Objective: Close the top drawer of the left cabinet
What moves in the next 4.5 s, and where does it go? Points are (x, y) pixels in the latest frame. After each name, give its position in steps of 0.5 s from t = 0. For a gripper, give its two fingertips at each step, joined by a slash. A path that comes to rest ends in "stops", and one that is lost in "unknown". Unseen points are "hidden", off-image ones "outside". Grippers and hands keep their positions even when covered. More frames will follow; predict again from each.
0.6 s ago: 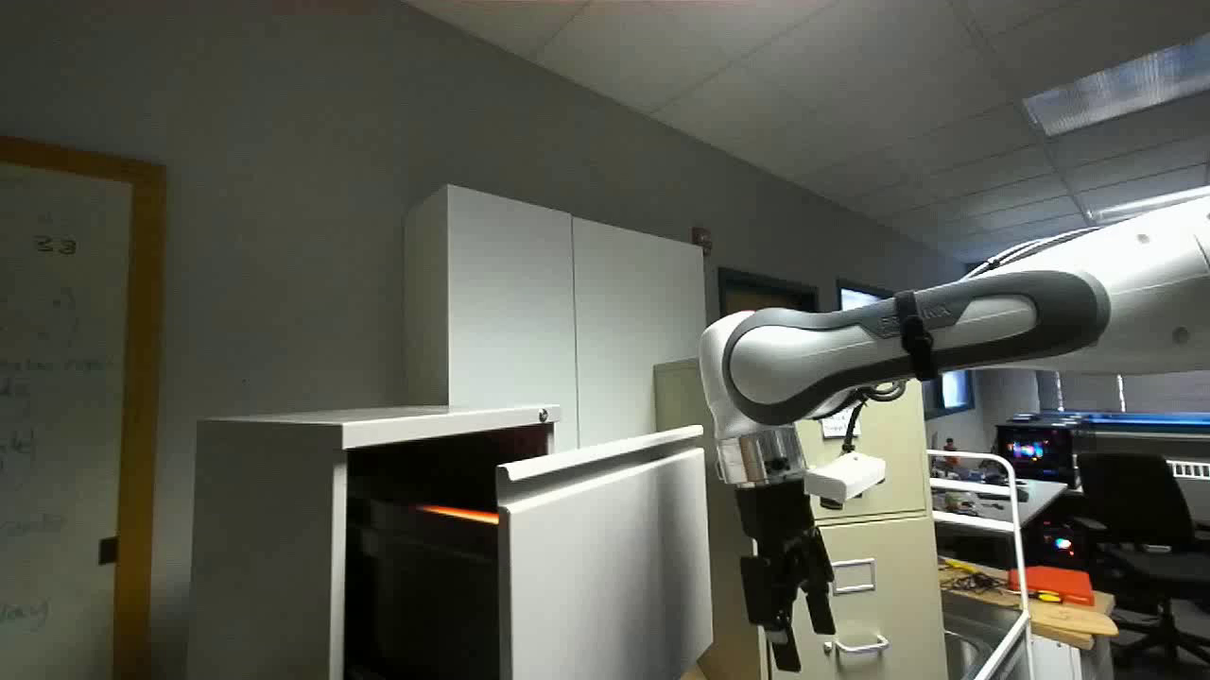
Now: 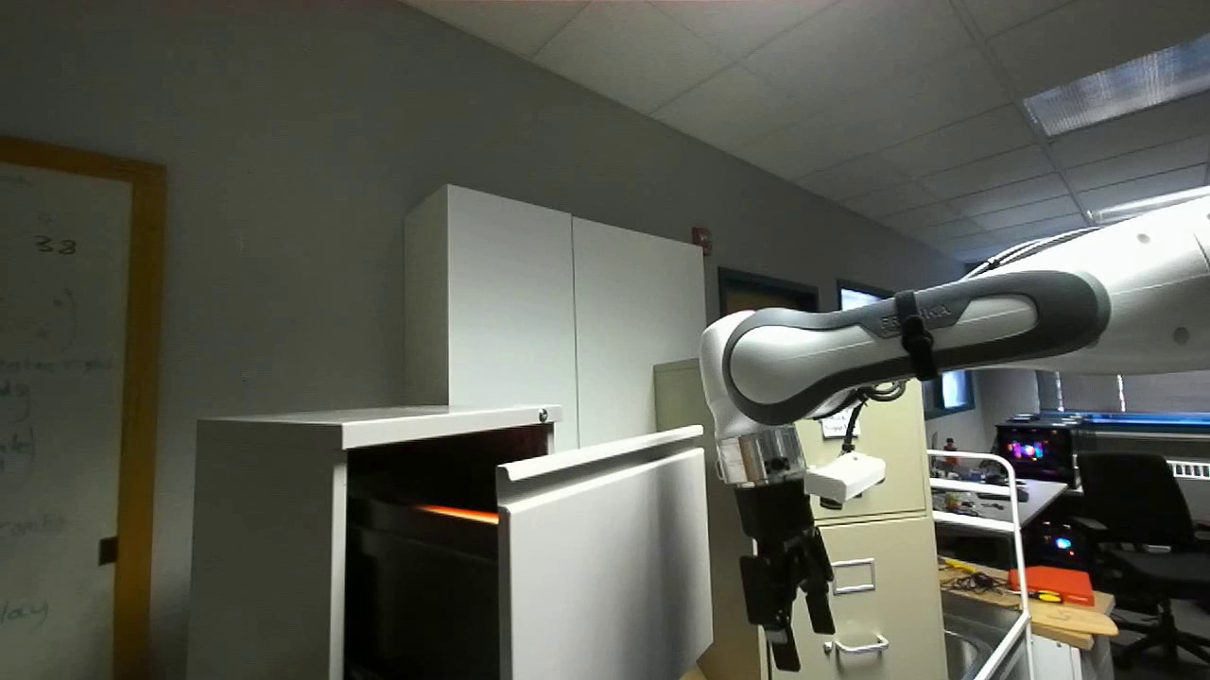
light gray cabinet drawer: (563, 567) (563, 567) (563, 567) (563, 567) (561, 567) (538, 566) (501, 563) (470, 560) (457, 557) (450, 555)
gripper: (824, 631)/(791, 664) (824, 632)/(791, 664) (806, 624)/(774, 655) (740, 600)/(726, 611) (656, 547)/(656, 547) (622, 538)/(622, 538) (565, 527)/(564, 527) (494, 512)/(493, 512) (459, 518)/(459, 518) (451, 518)/(451, 518)

